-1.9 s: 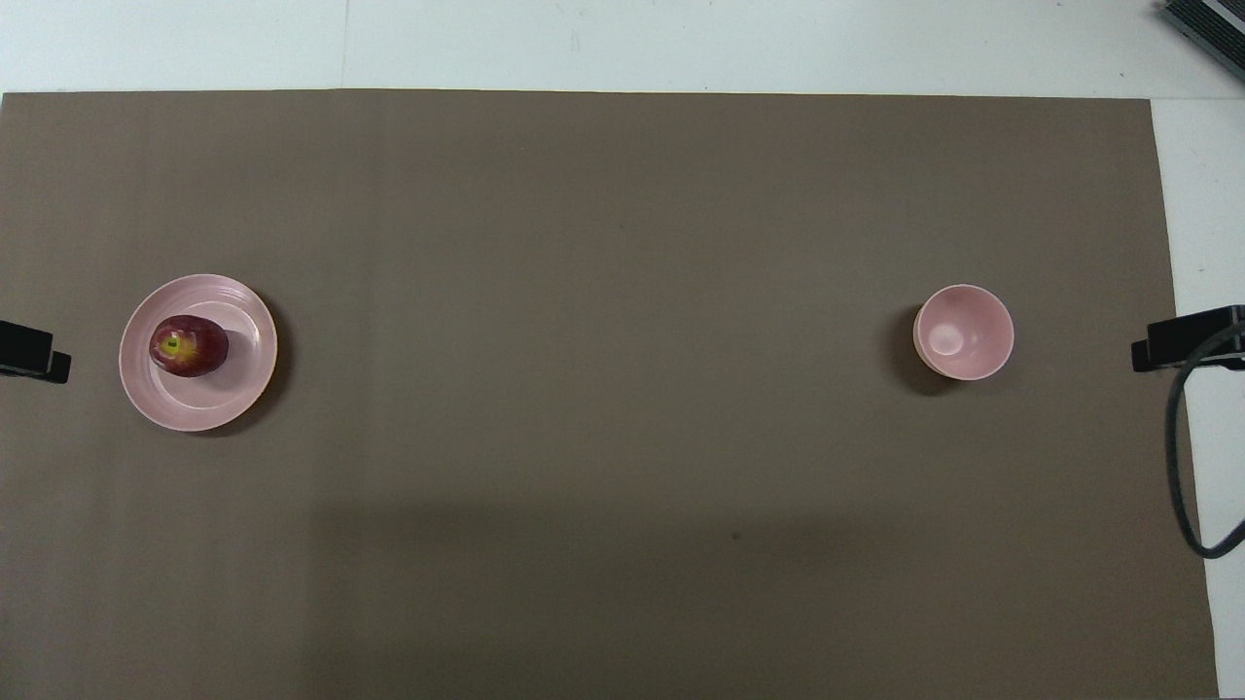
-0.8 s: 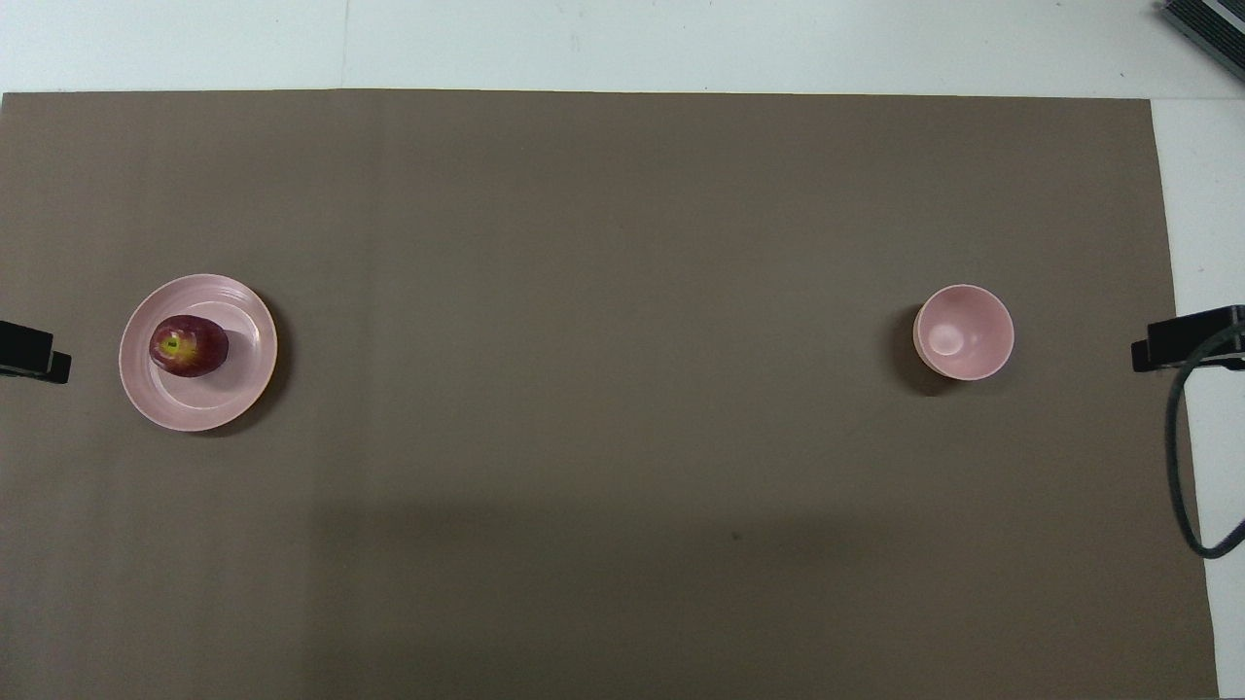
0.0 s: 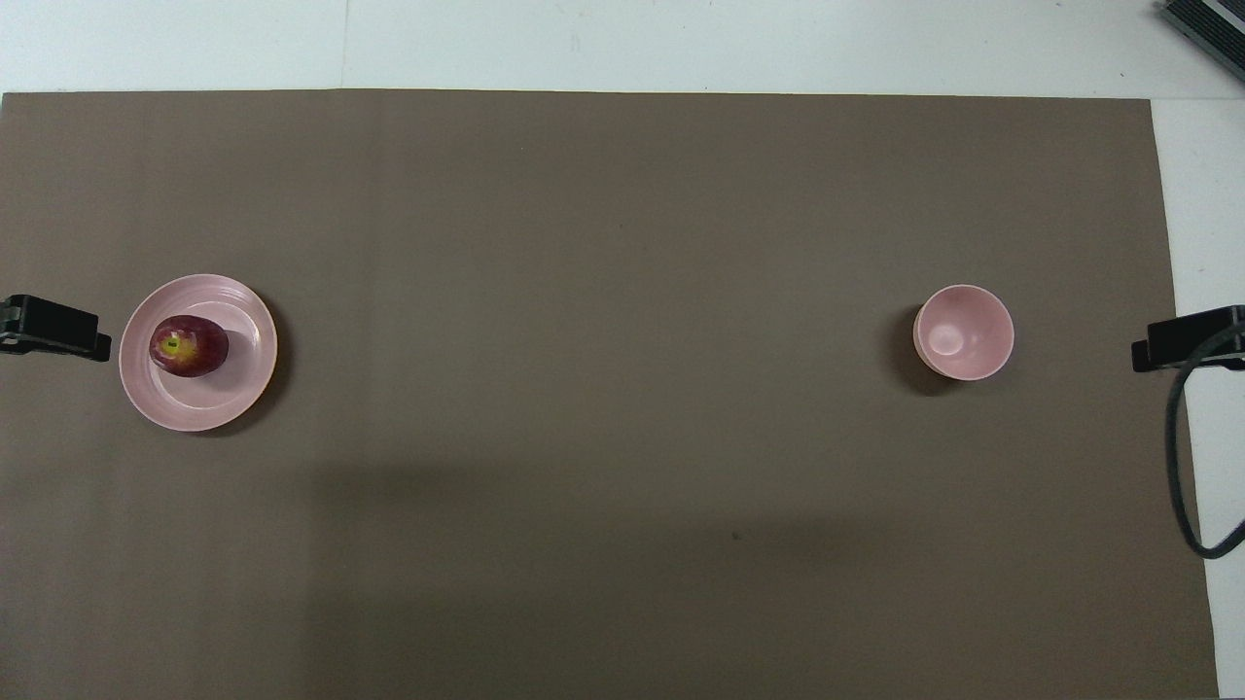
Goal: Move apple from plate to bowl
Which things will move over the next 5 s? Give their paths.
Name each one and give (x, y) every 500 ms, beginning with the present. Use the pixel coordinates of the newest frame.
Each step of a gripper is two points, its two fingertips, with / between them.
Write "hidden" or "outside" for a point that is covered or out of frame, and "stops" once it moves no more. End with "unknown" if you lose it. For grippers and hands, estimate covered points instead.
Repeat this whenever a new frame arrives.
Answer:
red apple: (189, 346) (189, 346) (189, 346) (189, 346) (189, 346) (186, 346) (183, 348) (196, 349) (265, 341) (350, 347) (413, 341)
robot's left gripper: (97, 348)/outside (138, 334)/(45, 337) (190, 331)/(110, 333) (204, 329)/(131, 329) (213, 338)/(143, 338) (221, 348)/(164, 349) (220, 354)/(164, 359) (231, 350)/(174, 353) (304, 340)/(248, 355) (388, 339)/(338, 374) (452, 335)/(404, 387)

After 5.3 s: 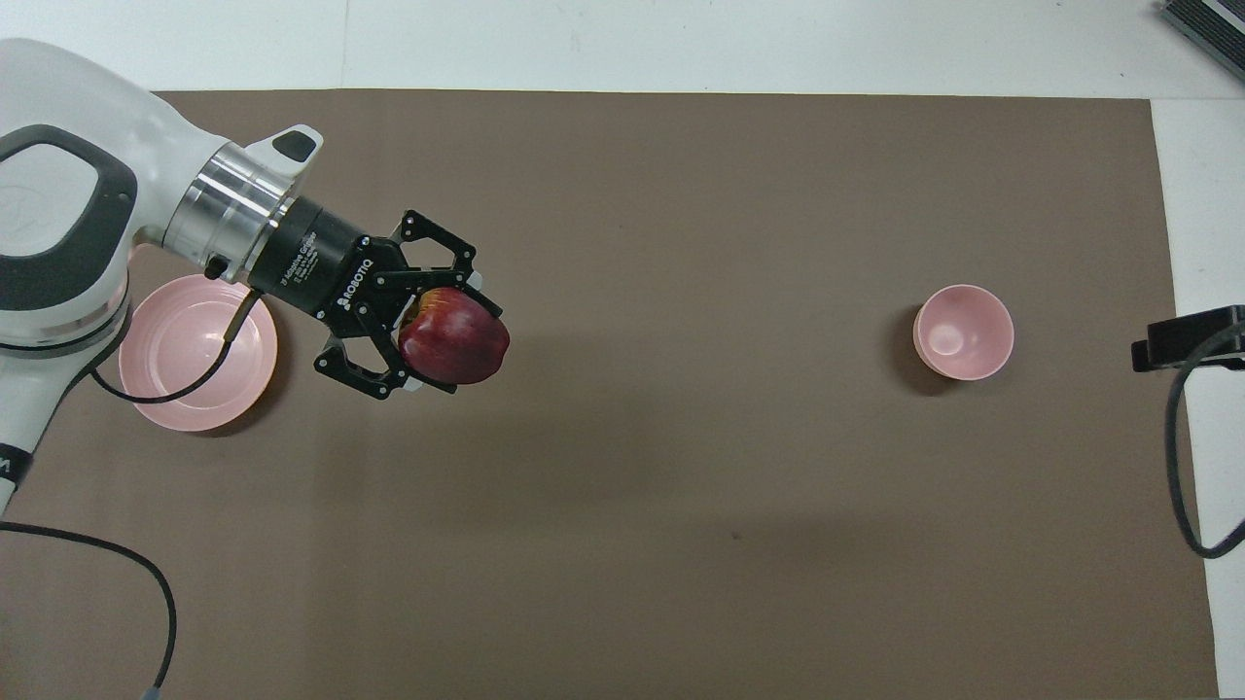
red apple: (453, 336) (543, 345) (618, 325) (697, 311) (786, 336) (823, 351) (841, 360) (852, 363) stops
robot's left gripper: (499, 316)/(456, 385) (587, 337)/(538, 419) (661, 279)/(630, 371) (740, 274)/(719, 369) (835, 292)/(819, 393) (866, 308)/(849, 411) (876, 310)/(859, 413) (890, 314)/(874, 417) (897, 320)/(881, 423) (899, 316)/(882, 425) (890, 291)/(872, 423)
robot's right gripper: outside/(1143, 358) (1234, 364)/(1122, 366) (1085, 387)/(1022, 366) (956, 367)/(926, 328) (882, 343)/(869, 298) (873, 332)/(868, 287) (855, 349)/(849, 307) (854, 366)/(848, 327) stops

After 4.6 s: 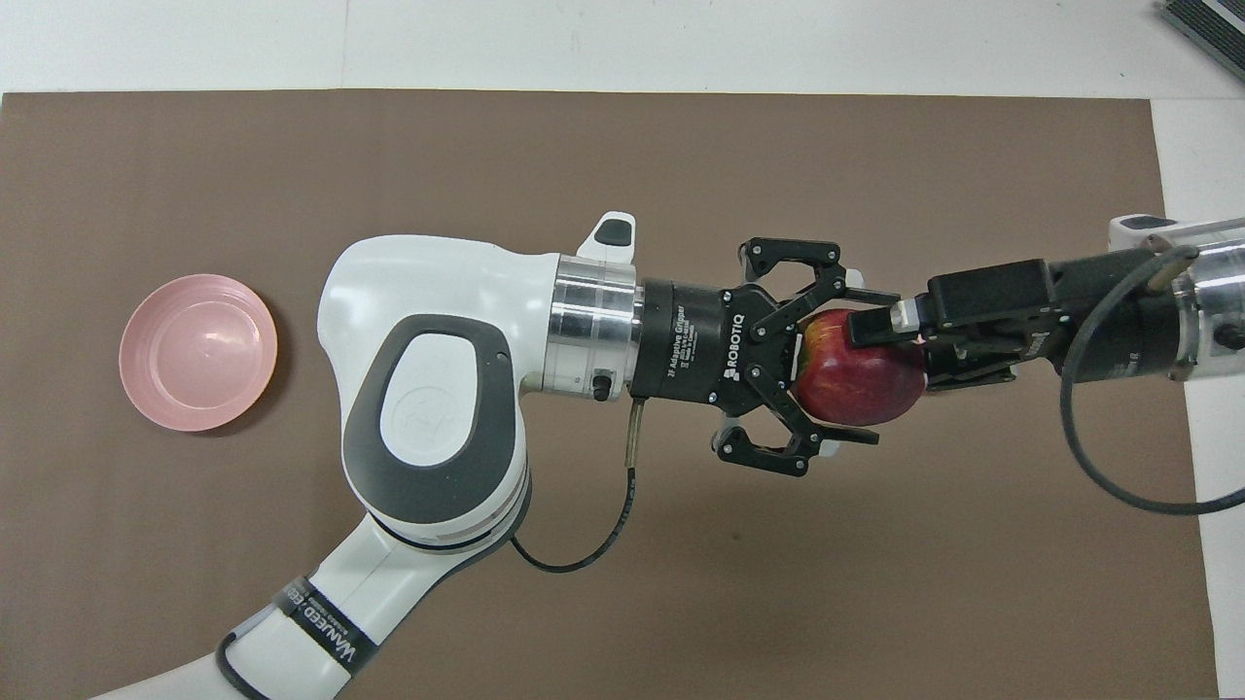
red apple: (860, 366) (853, 364) (857, 368) (901, 366) (959, 345) (971, 334) hidden hidden hidden hidden hidden
robot's left gripper: (897, 304)/(878, 428) (880, 287)/(863, 419) (720, 264)/(696, 380) (571, 274)/(536, 367) (414, 249)/(384, 337) (331, 257)/(296, 338) (317, 265)/(269, 338) (307, 268)/(247, 330) (269, 267)/(198, 312) (229, 276)/(146, 294) (159, 295)/(57, 282)
robot's right gripper: (854, 369)/(849, 332) (850, 367)/(844, 329) (850, 368)/(843, 330) (906, 370)/(877, 344) (995, 340)/(938, 334) (1008, 302)/(942, 319) (1012, 302)/(949, 325) (1004, 307)/(943, 328) (994, 310)/(935, 331) stops

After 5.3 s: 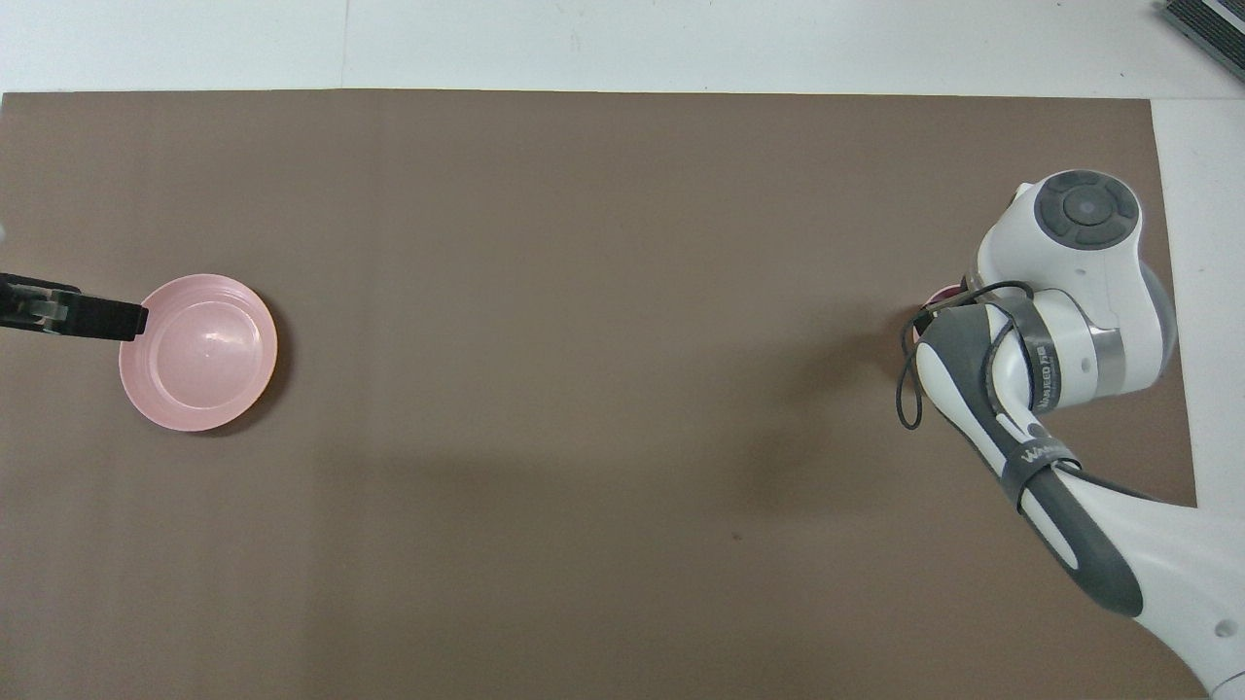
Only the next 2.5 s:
robot's left gripper: (134, 318)/(23, 297) (91, 338)/outside (73, 306)/outside (73, 312)/outside (64, 314)/outside (63, 346)/outside
robot's right gripper: (1005, 305)/(935, 328) (1028, 288)/(948, 302) (1095, 325)/(997, 322) outside/(1129, 353) outside/(1147, 365) outside/(1153, 372)

